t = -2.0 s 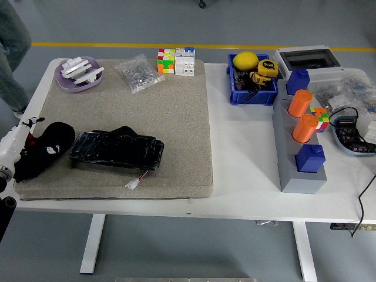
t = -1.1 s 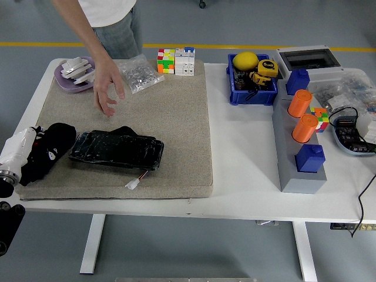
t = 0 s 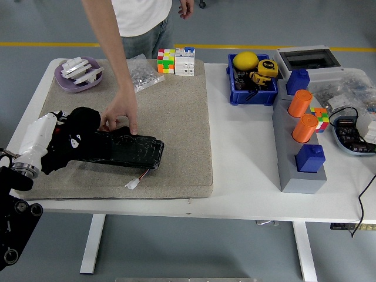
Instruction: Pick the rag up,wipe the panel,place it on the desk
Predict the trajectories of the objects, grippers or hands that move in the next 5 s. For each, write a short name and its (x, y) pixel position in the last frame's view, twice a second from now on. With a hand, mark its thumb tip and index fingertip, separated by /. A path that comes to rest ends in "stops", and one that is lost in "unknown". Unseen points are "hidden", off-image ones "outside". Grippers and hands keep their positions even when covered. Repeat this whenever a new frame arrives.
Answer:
black cloth rag: (70, 140) (76, 141) (103, 144) (125, 150) (142, 158) (141, 158) (126, 152) (102, 144) (82, 141) (74, 141) (84, 142)
white five-fingered robot hand: (63, 132)/(69, 119) (70, 133)/(76, 120) (98, 136)/(105, 123) (122, 143)/(131, 129) (141, 151)/(152, 139) (139, 151)/(150, 139) (124, 144)/(132, 131) (98, 135)/(105, 122) (75, 132)/(80, 119) (66, 133)/(71, 120) (76, 133)/(82, 120)
human hand on the right: (182, 16)/(184, 19) outside (178, 14)/(179, 18) (176, 13)/(176, 16) (176, 14)/(175, 17) (175, 13)/(174, 16) (174, 11)/(173, 14) (173, 10)/(172, 13) (172, 11)/(172, 14) (172, 12)/(173, 16) outside

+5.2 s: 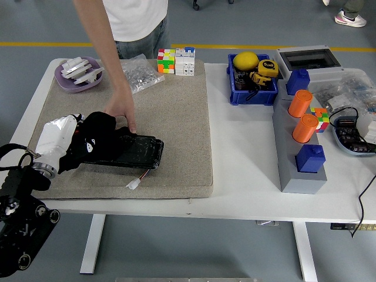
black cloth rag: (88, 142) (125, 149) (149, 162) (147, 161) (130, 155) (103, 146) (83, 145) (69, 143) (76, 142) (108, 145) (133, 153)
white five-fingered robot hand: (81, 133)/(86, 120) (122, 140)/(130, 126) (147, 154)/(158, 143) (145, 155)/(156, 143) (127, 148)/(135, 135) (99, 140)/(105, 126) (77, 138)/(82, 125) (62, 137)/(67, 123) (69, 135)/(74, 122) (103, 138)/(110, 125) (130, 146)/(138, 133)

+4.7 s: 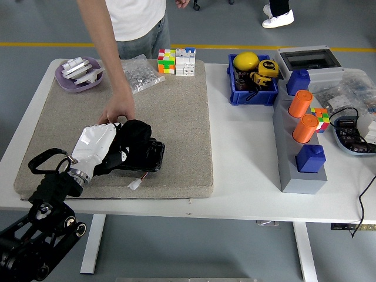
black cloth rag: (122, 148) (140, 156) (149, 161) (134, 155) (107, 146) (83, 142) (50, 142) (40, 145) (44, 152) (41, 154) (39, 155)
white five-fingered robot hand: (118, 142)/(126, 128) (137, 149)/(146, 136) (146, 154)/(155, 141) (131, 149)/(139, 136) (103, 139)/(109, 125) (76, 136)/(82, 123) (43, 137)/(47, 124) (33, 140)/(36, 127) (38, 144)/(45, 129) (31, 137)/(41, 109) (40, 107)/(28, 88)
human hand on the left: (133, 132)/(114, 130) (133, 132)/(115, 130) (133, 132)/(114, 131) (131, 132)/(113, 132) (130, 132)/(113, 131) (130, 131)/(114, 130) (120, 70)/(115, 82) outside outside outside outside
human hand on the right: (177, 3)/(181, 8) (168, 9)/(168, 12) (167, 9)/(167, 13) (166, 10)/(166, 14) (167, 10)/(167, 13) (167, 9)/(167, 13) (169, 18)/(172, 21) (153, 31)/(150, 37) outside outside outside

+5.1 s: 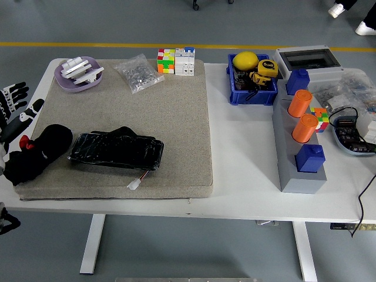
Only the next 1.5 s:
white five-fingered robot hand: (43, 100)/(26, 83) (27, 90)/(25, 79) (20, 93)/(20, 85) (19, 96)/(19, 89)

